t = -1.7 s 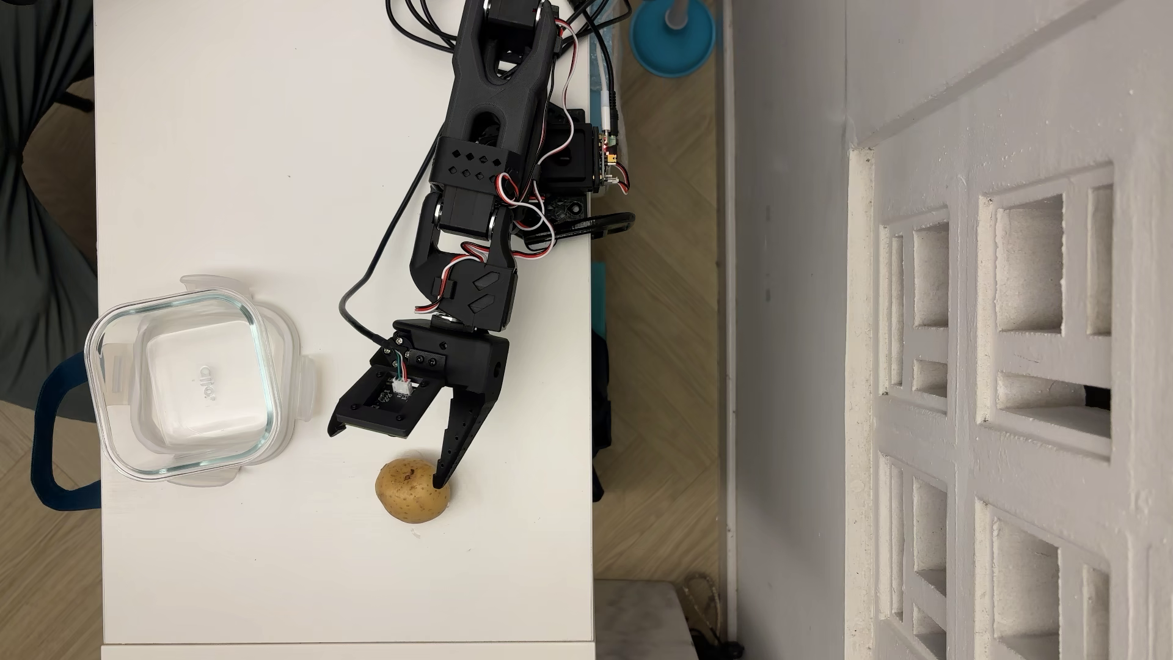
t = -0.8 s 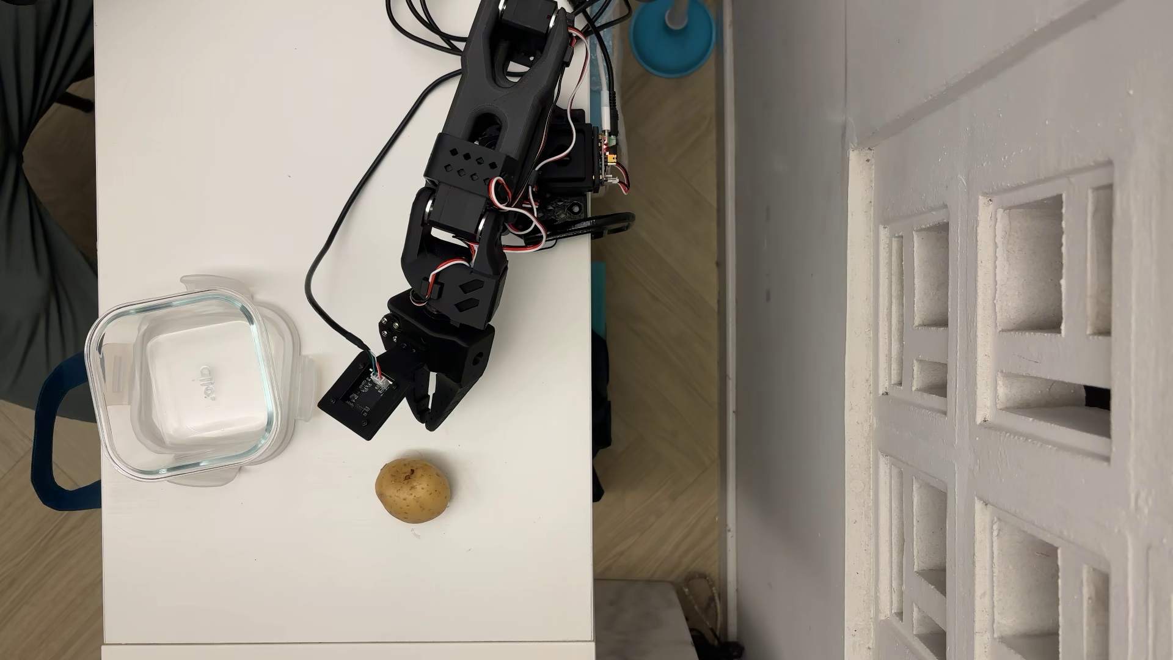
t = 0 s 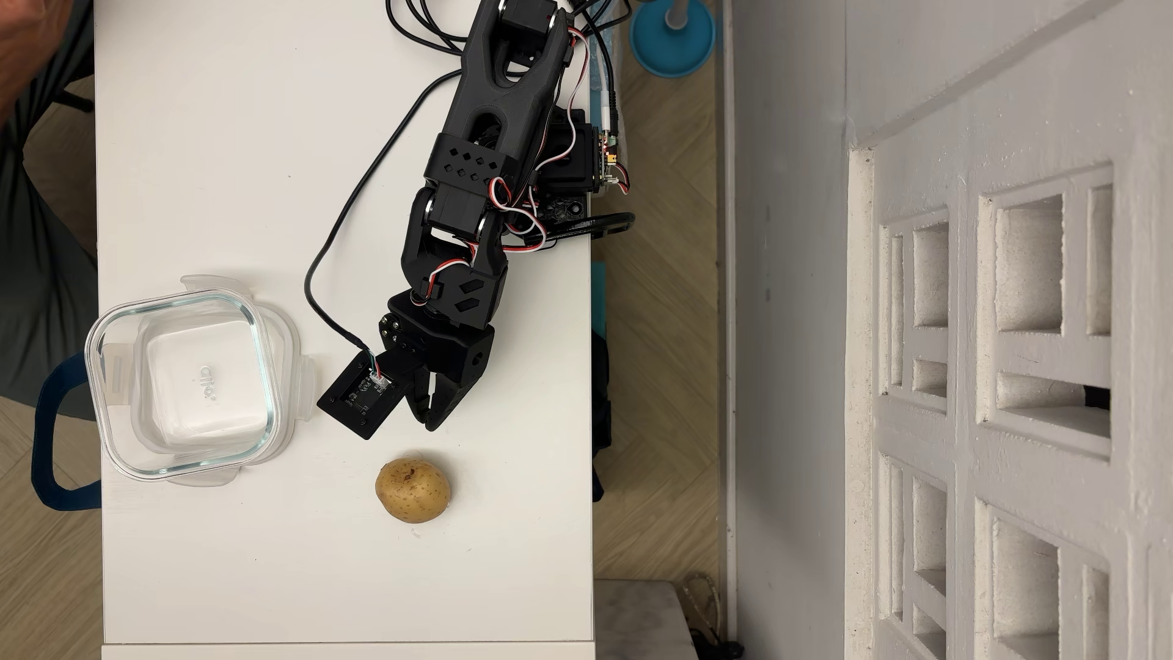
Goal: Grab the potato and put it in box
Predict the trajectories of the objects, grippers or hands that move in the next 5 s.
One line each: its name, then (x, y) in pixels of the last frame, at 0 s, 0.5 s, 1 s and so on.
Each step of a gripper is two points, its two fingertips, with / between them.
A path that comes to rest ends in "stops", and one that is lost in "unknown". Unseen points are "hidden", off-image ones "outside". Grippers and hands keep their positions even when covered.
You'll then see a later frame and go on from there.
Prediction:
black robot gripper: (420, 422)/(433, 431) (421, 424)/(432, 433) (423, 427)/(431, 434) (407, 450)/(413, 457) (396, 461)/(406, 469) (375, 448)/(421, 463) (363, 451)/(434, 471) (365, 468)/(438, 491) (368, 476)/(437, 504) (367, 481)/(437, 513) (367, 488)/(433, 520)

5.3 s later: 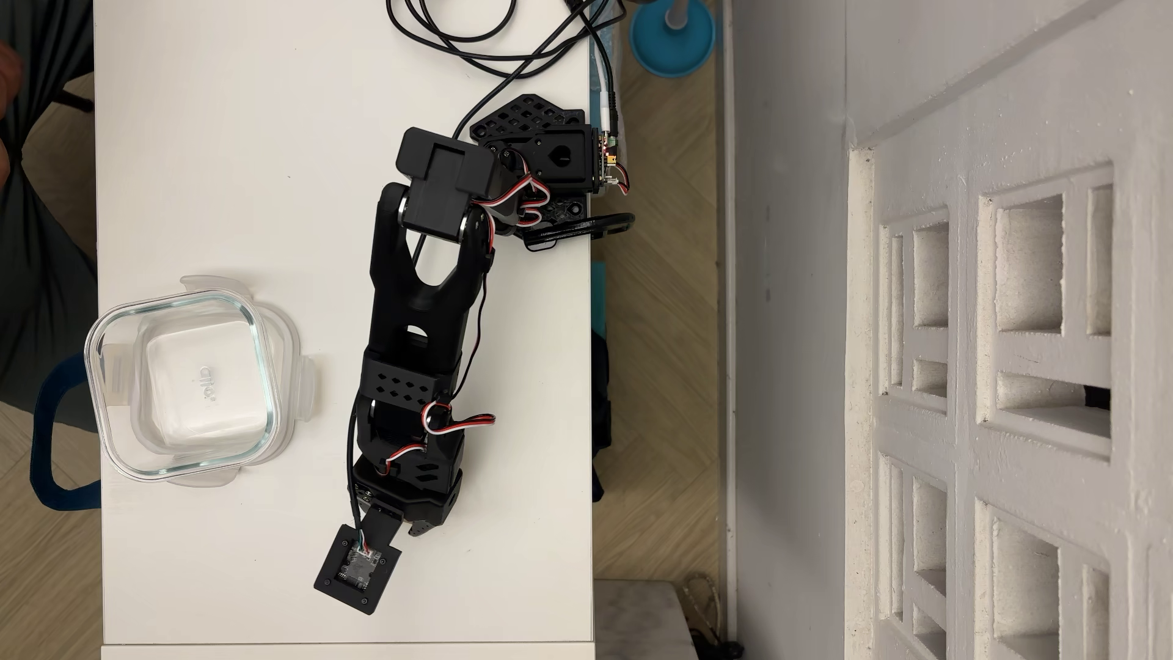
yellow-brown potato: hidden hidden (407, 484) (408, 490) (409, 508) (378, 519) (302, 491) (214, 436) (159, 409) (175, 407) (190, 398)
black robot gripper: (365, 491)/(425, 515) (369, 480)/(434, 502) (373, 470)/(444, 488) (375, 474)/(444, 497) (376, 490)/(442, 521) (348, 499)/(412, 535) (275, 467)/(330, 513) (192, 408)/(235, 465) (139, 378)/(174, 441) (154, 378)/(192, 438) (160, 363)/(207, 426)

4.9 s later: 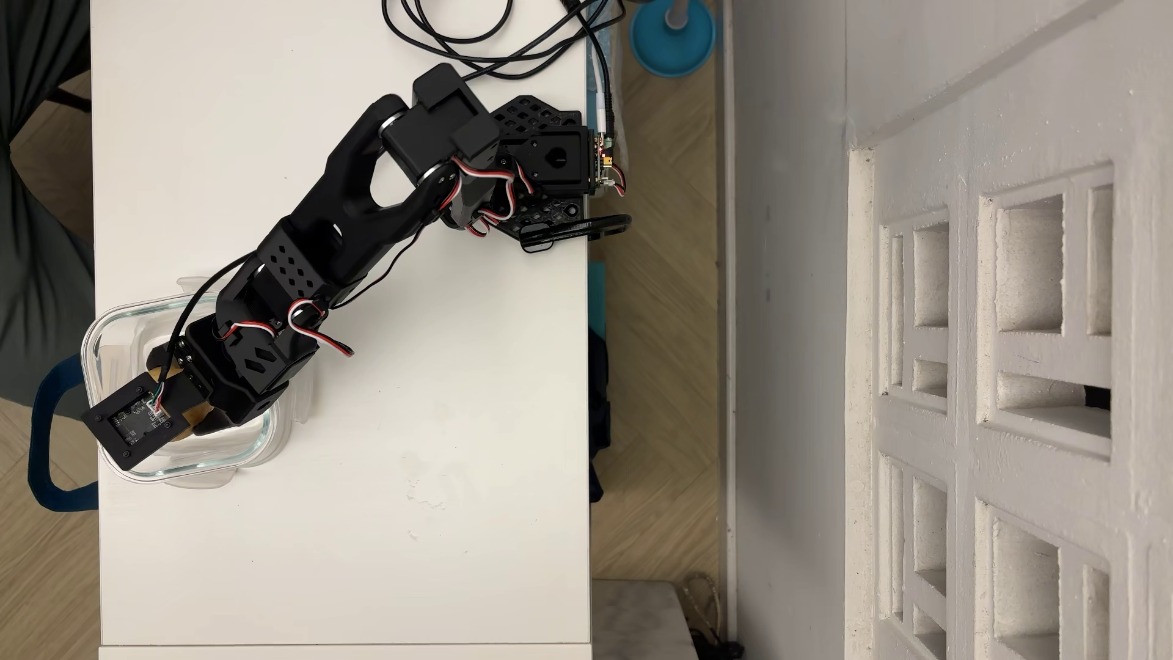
yellow-brown potato: (187, 400) (203, 389) stops
black robot gripper: (161, 372)/(205, 429) (153, 326)/(212, 415) (150, 355)/(191, 422) (165, 420)/(191, 456) (287, 468)/(309, 491) (382, 473)/(398, 486) (386, 475)/(400, 485) (372, 477)/(385, 487) (357, 457)/(370, 466) (346, 434)/(359, 446) (354, 438)/(367, 451)

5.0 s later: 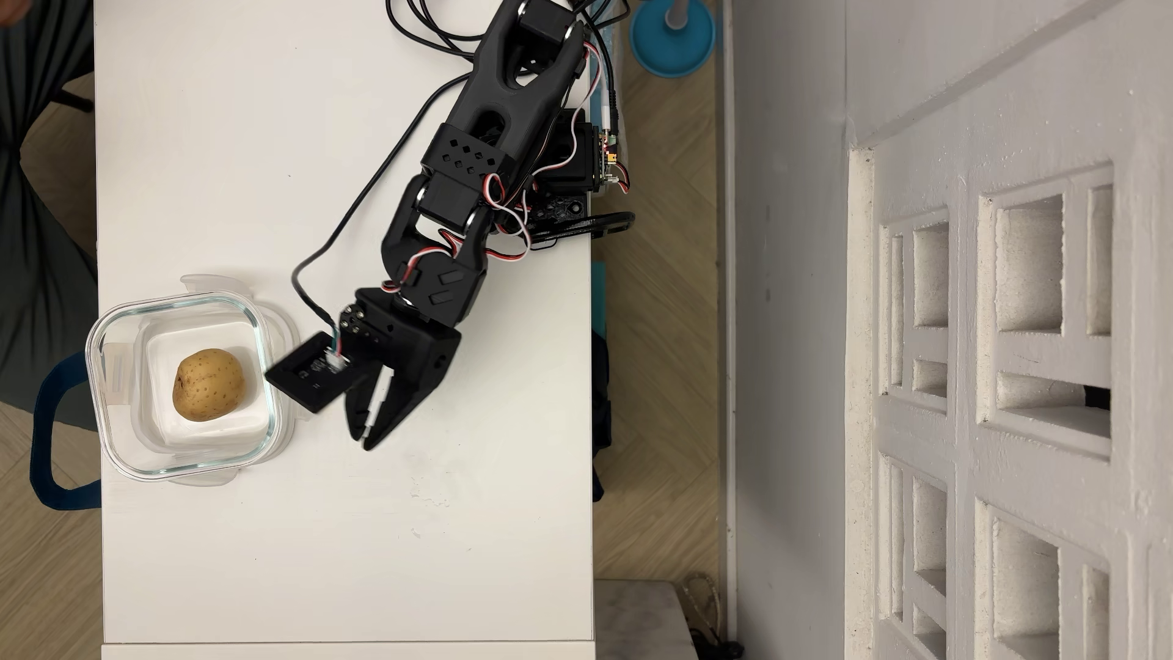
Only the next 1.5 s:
black robot gripper: (354, 438)/(367, 451) (372, 446)/(386, 457) (383, 451)/(398, 460) (383, 451)/(398, 460)

